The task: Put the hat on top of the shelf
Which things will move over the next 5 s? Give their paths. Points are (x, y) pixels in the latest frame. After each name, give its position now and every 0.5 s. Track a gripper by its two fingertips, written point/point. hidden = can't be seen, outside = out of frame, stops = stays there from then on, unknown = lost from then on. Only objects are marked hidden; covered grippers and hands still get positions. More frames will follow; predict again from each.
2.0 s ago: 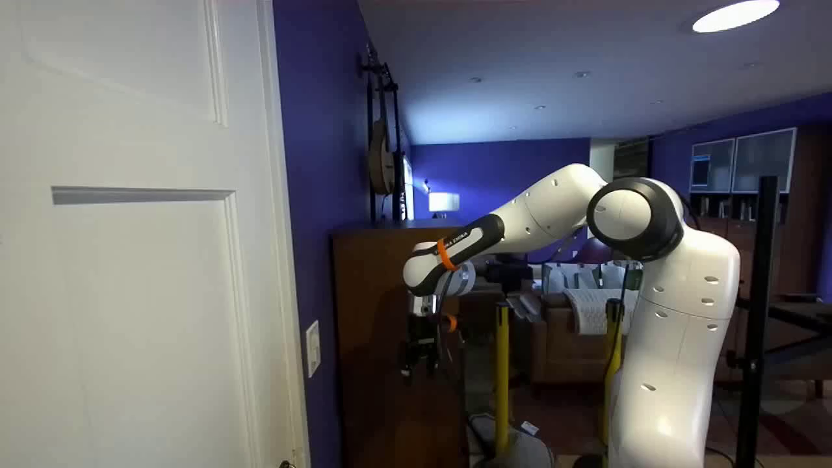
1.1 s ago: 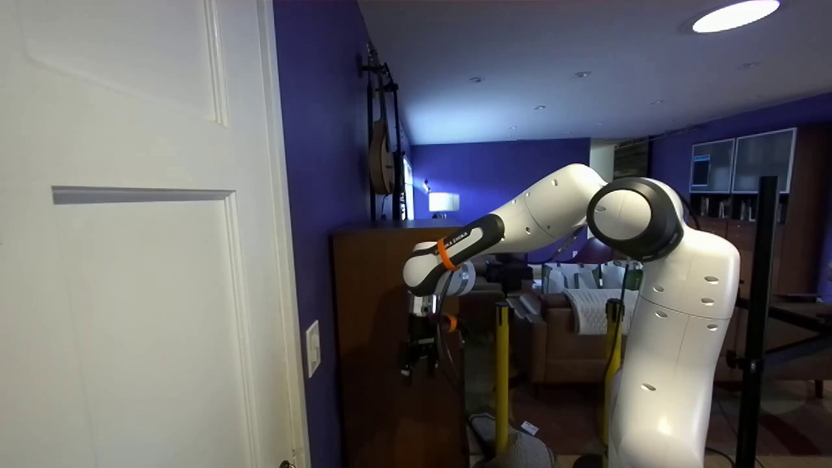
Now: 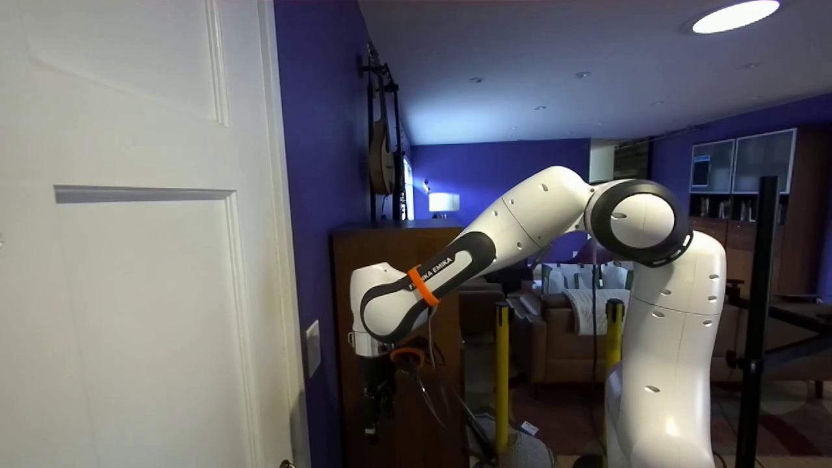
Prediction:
gripper: (390, 418)/(375, 441) (390, 417)/(376, 441) (387, 427)/(375, 450) outside outside outside outside outside outside outside outside

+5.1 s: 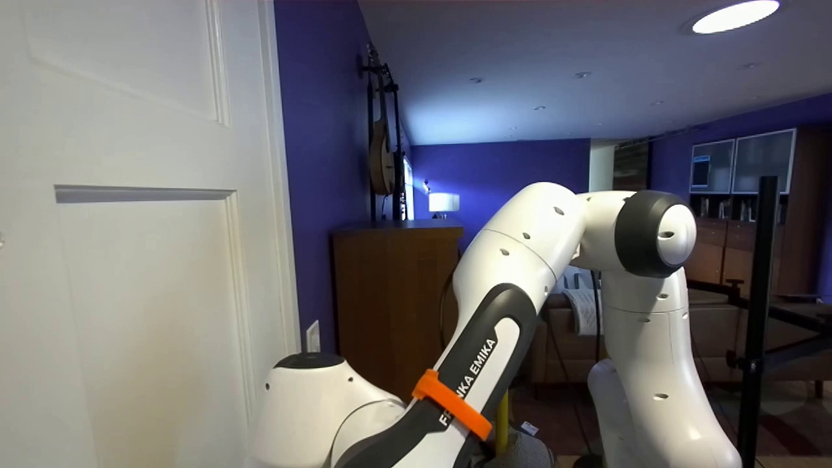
black and white checkered hat: hidden hidden hidden hidden hidden hidden (234, 467) (240, 464) (259, 420) (276, 376) (294, 331)
gripper: outside outside outside outside outside outside outside outside (293, 392)/(292, 395) (321, 297)/(319, 299) (326, 282)/(323, 283)

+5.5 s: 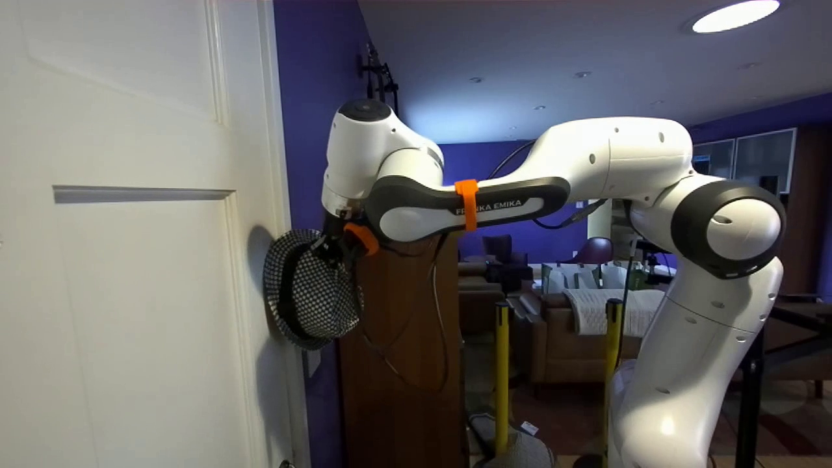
black and white checkered hat: (311, 290) (348, 247) (364, 235) (370, 233) (372, 228) (369, 222) (367, 218) (368, 216) (369, 214) (376, 211) (389, 206)
gripper: (337, 262)/(334, 264) (361, 228)/(358, 229) (373, 212)/(371, 212) (373, 215)/(371, 215) (375, 210)/(373, 209) (369, 189)/(367, 187) (371, 189)/(370, 188) (371, 189)/(371, 187) (375, 192)/(375, 190) (380, 192)/(381, 190) (394, 177)/(395, 175)

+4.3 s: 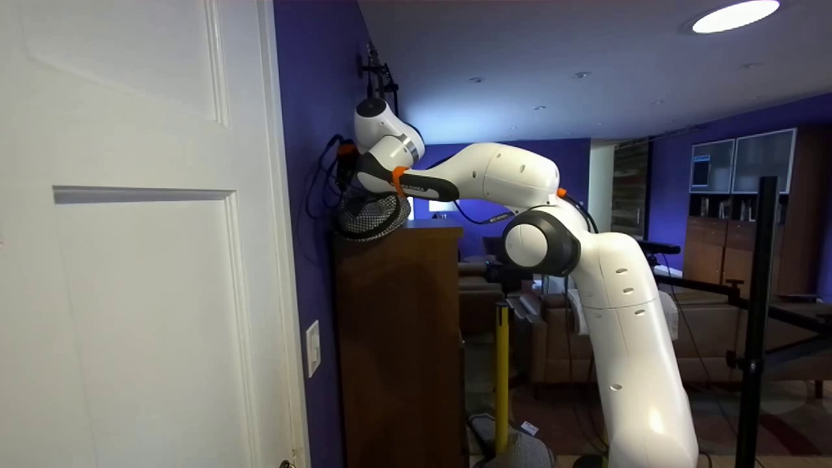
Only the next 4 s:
black and white checkered hat: (372, 212) (385, 208) (394, 208) stops
gripper: (380, 194)/(380, 192) (387, 184)/(388, 182) (394, 180)/(395, 178) (390, 193)/(394, 180) (394, 198)/(396, 176) (394, 203)/(388, 186) (405, 201)/(389, 189) (400, 195)/(375, 186) (395, 181)/(365, 173)

